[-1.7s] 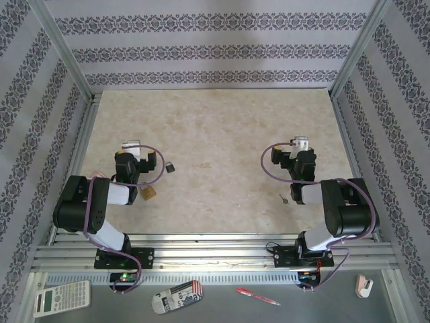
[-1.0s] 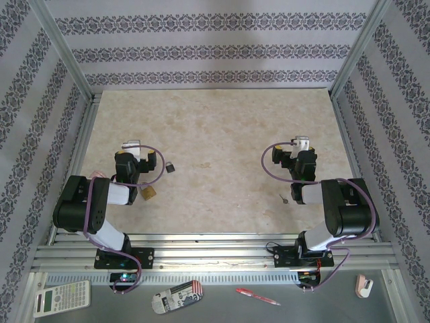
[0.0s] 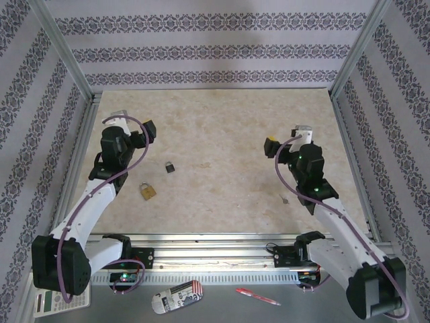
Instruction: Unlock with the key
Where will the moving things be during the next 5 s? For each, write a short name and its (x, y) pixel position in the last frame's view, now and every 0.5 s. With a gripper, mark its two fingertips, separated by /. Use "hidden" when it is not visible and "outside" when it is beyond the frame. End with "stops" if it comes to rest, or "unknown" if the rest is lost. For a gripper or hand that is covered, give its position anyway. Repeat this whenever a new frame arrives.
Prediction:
robot's left gripper: (125, 128)/(149, 122) (148, 162)/(168, 155) (156, 168)/(177, 165) (160, 168)/(178, 165) (161, 165)/(179, 163) (161, 165)/(179, 162) (161, 165)/(179, 162) (161, 164)/(179, 161) (171, 163)/(187, 160) (219, 157)/(227, 148) (239, 168)/(240, 151)
robot's right gripper: (271, 137)/(295, 138) (261, 167)/(285, 170) (262, 177)/(284, 180) (265, 185)/(285, 190) (281, 196)/(293, 202) (285, 198)/(293, 203) (283, 201)/(291, 206) (286, 202)/(290, 204) (286, 197)/(286, 197) (268, 172)/(268, 172) (244, 162)/(244, 162)

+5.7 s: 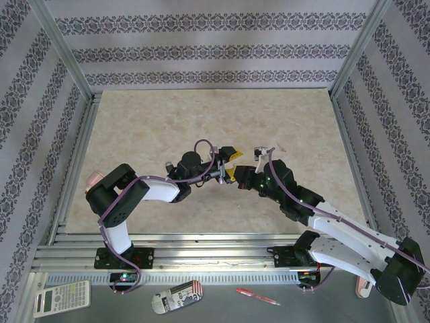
small silver key: (234, 167) (233, 167) (232, 168) (231, 171) (232, 171) (231, 171) (226, 169) (215, 158) (213, 155) stops
robot's left gripper: (242, 168)/(241, 153) (239, 164)/(239, 153) (239, 170)/(238, 152) (239, 164)/(238, 153) (238, 163)/(237, 155) (236, 160)/(236, 158) (229, 160)/(229, 160) (215, 139)/(215, 139) (214, 140)/(214, 140) stops
robot's right gripper: (233, 169)/(233, 169) (235, 171)/(235, 171) (230, 167)/(230, 167) (231, 174)/(231, 174) (233, 175)/(233, 175) (234, 176)/(234, 176) (232, 177)/(239, 176) (221, 156)/(226, 157) (213, 156)/(214, 156) stops

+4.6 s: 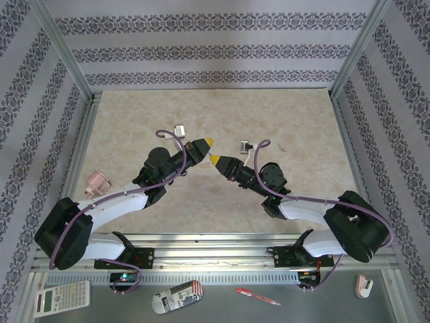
small silver key: (211, 156) (211, 157) (209, 158) (218, 166) (220, 172) (221, 173) (222, 175) (223, 176) stops
robot's left gripper: (211, 140)/(211, 140) (210, 140)/(210, 140) (189, 153)/(201, 144) (145, 174)/(165, 166) (144, 188)/(162, 185) (143, 193)/(162, 189) (143, 194)/(162, 190) (143, 197)/(159, 193) (138, 194)/(156, 189) (143, 195)/(159, 190) (143, 195)/(159, 190)
robot's right gripper: (211, 157)/(212, 158) (211, 158)/(211, 158) (211, 160)/(211, 160) (220, 169)/(220, 169) (223, 174)/(223, 174) (224, 177)/(224, 177) (224, 178)/(224, 178) (225, 178)/(225, 178) stops

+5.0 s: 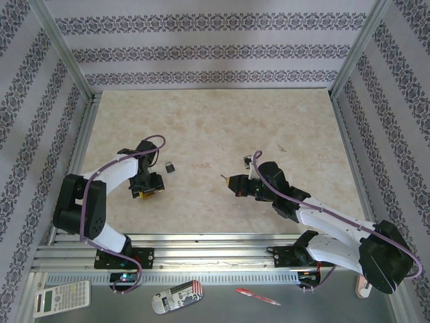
small silver key: (225, 178) (226, 178) (226, 178) (220, 170) (211, 160) (212, 159) (221, 162) (228, 164) (234, 166) (240, 170) (242, 171)
brass padlock: (148, 191) (149, 191) (153, 185) (177, 153) (194, 134) (195, 147) (189, 182) (185, 196) (183, 199) stops
robot's left gripper: (143, 195)/(159, 190) (146, 195)/(156, 192) (148, 193)/(158, 190) (178, 151)/(183, 145) (198, 144)/(201, 138) (199, 141)/(202, 135) (192, 179)/(199, 176) (179, 203)/(188, 203) (180, 195)/(196, 199) (179, 201)/(193, 205) (177, 202)/(191, 206)
robot's right gripper: (227, 181)/(227, 181) (228, 180)/(228, 180) (228, 180)/(228, 180) (226, 174)/(226, 174) (213, 162)/(213, 162) (212, 161)/(212, 161) (222, 164)/(222, 164) (229, 167)/(229, 167) (236, 169)/(236, 169) (242, 174)/(242, 174) (244, 175)/(244, 175)

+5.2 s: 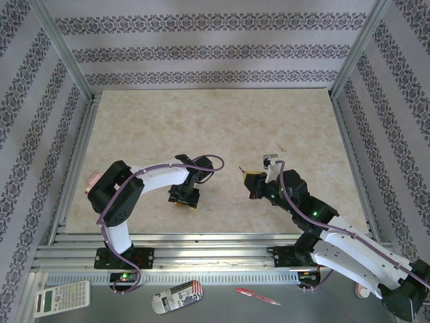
small silver key: (243, 171) (243, 172) (239, 171) (237, 151) (238, 90) (227, 74) (212, 72) (201, 78) (201, 78) (201, 78) (198, 80)
brass padlock: (183, 199) (184, 199) (203, 174) (223, 125) (216, 65) (206, 53) (196, 55) (188, 54) (189, 59) (189, 62) (187, 63)
robot's left gripper: (177, 203)/(189, 206) (179, 203)/(188, 206) (203, 186)/(210, 183) (228, 128)/(228, 124) (223, 70)/(218, 70) (219, 37)/(212, 40) (200, 57)/(198, 56) (193, 54)/(190, 54) (194, 62)/(191, 61) (193, 64)/(190, 64) (192, 66)/(190, 66)
robot's right gripper: (244, 174)/(244, 174) (245, 175)/(245, 175) (240, 176)/(240, 176) (237, 158)/(237, 158) (241, 95)/(241, 95) (231, 51)/(231, 51) (217, 66)/(217, 66) (202, 81)/(202, 81) stops

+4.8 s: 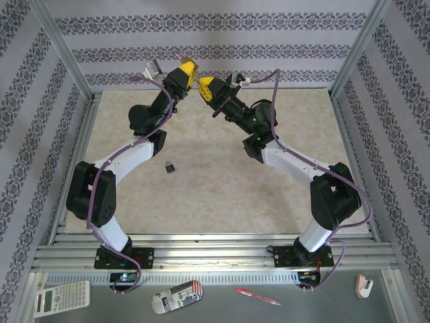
small silver key: (199, 79) (196, 81) (196, 83) (196, 88) (200, 106) (218, 146) (228, 170) (235, 178) (242, 180) (250, 184) (253, 188)
brass padlock: (188, 62) (186, 64) (182, 68) (181, 76) (190, 104) (187, 152) (191, 182) (196, 190) stops
robot's left gripper: (193, 64)/(190, 64) (192, 67)/(190, 67) (189, 74)/(188, 74) (188, 78)/(187, 78) (195, 109)/(195, 109) (185, 163)/(189, 161) (191, 190)/(196, 188) (195, 191)/(202, 189) (189, 194)/(203, 194) (189, 192)/(205, 195) (194, 192)/(207, 195)
robot's right gripper: (200, 81)/(200, 81) (198, 82)/(198, 82) (199, 84)/(199, 84) (199, 83)/(199, 83) (202, 102)/(202, 102) (221, 147)/(221, 147) (229, 168)/(229, 168) (237, 171)/(237, 171) (242, 172)/(242, 172) (254, 179)/(254, 179) (256, 184)/(256, 184)

